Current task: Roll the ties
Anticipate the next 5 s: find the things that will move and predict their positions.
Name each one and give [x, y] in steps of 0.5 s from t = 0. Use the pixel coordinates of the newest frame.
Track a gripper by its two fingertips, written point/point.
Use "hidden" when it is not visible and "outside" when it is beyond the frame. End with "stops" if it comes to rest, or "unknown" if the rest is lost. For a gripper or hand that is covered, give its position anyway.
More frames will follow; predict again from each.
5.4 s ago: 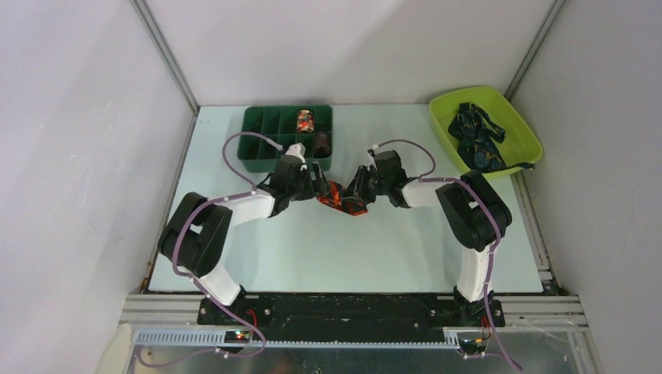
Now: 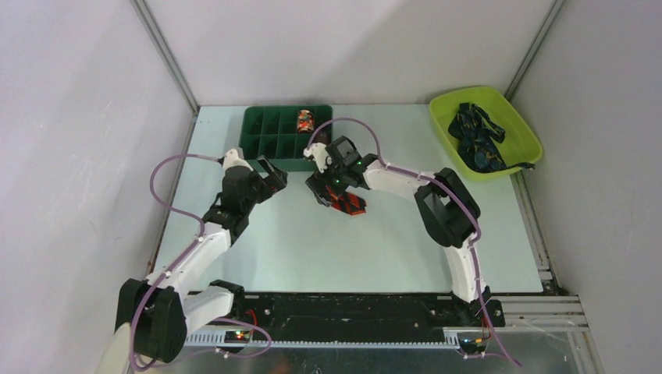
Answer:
robot's left gripper: [263, 186]/[284, 173] [266, 184]/[287, 171] [279, 181]/[299, 170] [281, 183]/[301, 171] [282, 185]/[302, 173] [281, 177]/[302, 166] [280, 173]/[299, 163] [278, 175]/[296, 164] [277, 177]/[296, 166] [276, 178]/[295, 168] [268, 184]/[289, 171]
robot's right gripper: [320, 201]/[336, 182] [341, 161]/[362, 155] [355, 175]/[359, 175] [342, 181]/[345, 180] [335, 189]/[338, 188] [344, 179]/[350, 178] [347, 168]/[347, 168] [338, 176]/[338, 176] [329, 181]/[329, 181] [324, 187]/[324, 187] [321, 195]/[321, 195]

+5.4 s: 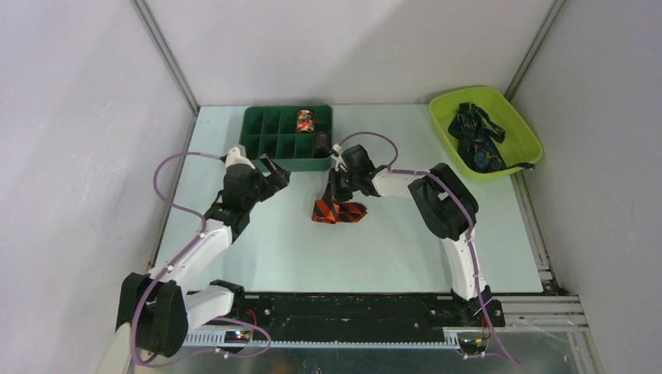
robot's left gripper: [266, 185]/[287, 172] [263, 186]/[285, 173] [239, 183]/[260, 166] [237, 184]/[257, 167] [272, 198]/[293, 187] [286, 201]/[307, 192] [298, 203]/[318, 196] [299, 209]/[319, 203] [301, 212]/[321, 206] [305, 204]/[325, 199] [300, 201]/[319, 195]
robot's right gripper: [322, 203]/[322, 203] [332, 182]/[339, 183] [369, 151]/[396, 153] [389, 144]/[416, 147] [369, 185]/[369, 185] [334, 203]/[335, 204] [333, 209]/[334, 209] [334, 216]/[335, 216] [337, 214]/[338, 214] [341, 214]/[342, 214] [330, 207]/[340, 209]

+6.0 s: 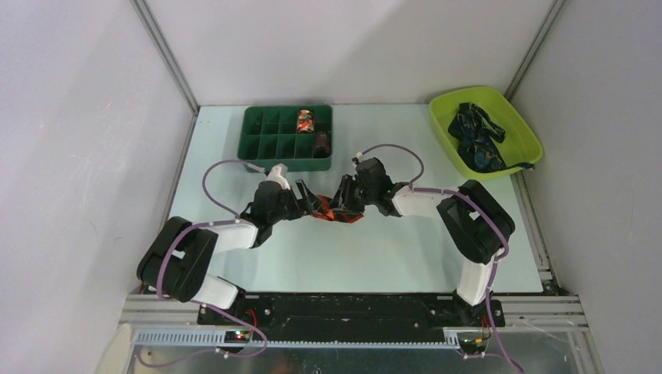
robot's left gripper: [303, 206]/[322, 201] [311, 207]/[327, 203] [316, 208]/[329, 204] [316, 207]/[328, 204] [311, 199]/[324, 197] [310, 199]/[324, 199] [317, 195]/[331, 198] [322, 194]/[334, 200] [327, 198]/[339, 205] [333, 200]/[345, 209] [337, 202]/[350, 212]
robot's right gripper: [328, 207]/[335, 209] [331, 206]/[338, 208] [333, 206]/[338, 207] [337, 203]/[345, 205] [357, 196]/[366, 199] [366, 199]/[374, 202] [371, 201]/[379, 204] [375, 201]/[383, 204] [382, 200]/[389, 204] [385, 202]/[393, 206] [387, 203]/[395, 207]

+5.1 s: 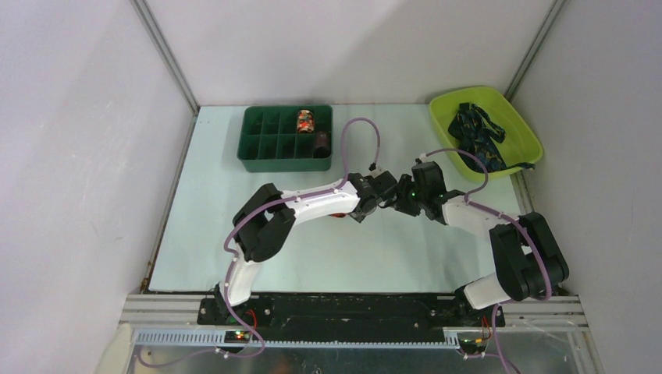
robot's left gripper: [337, 202]/[350, 212] [343, 204]/[356, 213] [346, 205]/[360, 214] [349, 204]/[363, 213] [349, 199]/[364, 209] [336, 188]/[352, 196] [295, 193]/[316, 193] [306, 191]/[325, 189] [310, 194]/[328, 190] [313, 198]/[329, 194] [318, 200]/[333, 196]
robot's right gripper: [387, 203]/[395, 207] [387, 203]/[395, 207] [388, 204]/[396, 207] [388, 204]/[396, 207] [386, 202]/[394, 206] [379, 199]/[388, 202] [353, 201]/[368, 207] [343, 203]/[358, 211] [338, 200]/[352, 207] [338, 200]/[347, 206] [341, 200]/[347, 204]

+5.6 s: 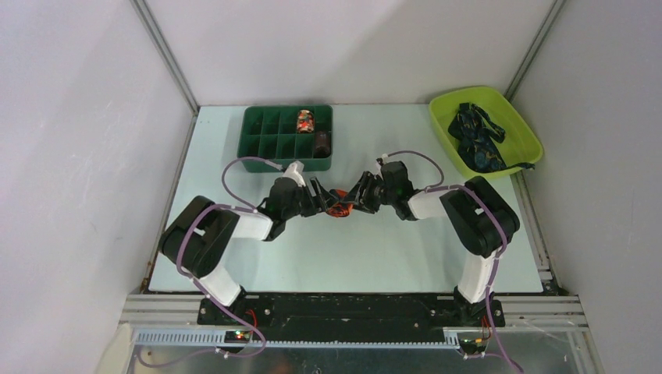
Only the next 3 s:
robot's left gripper: [322, 203]/[337, 199] [323, 205]/[337, 201] [322, 204]/[336, 200] [296, 191]/[312, 184] [280, 196]/[297, 186] stops
robot's right gripper: [342, 200]/[350, 205] [342, 200]/[355, 208] [350, 194]/[368, 197] [335, 201]/[351, 182] [330, 209]/[339, 186] [333, 219]/[341, 195] [337, 217]/[344, 196]

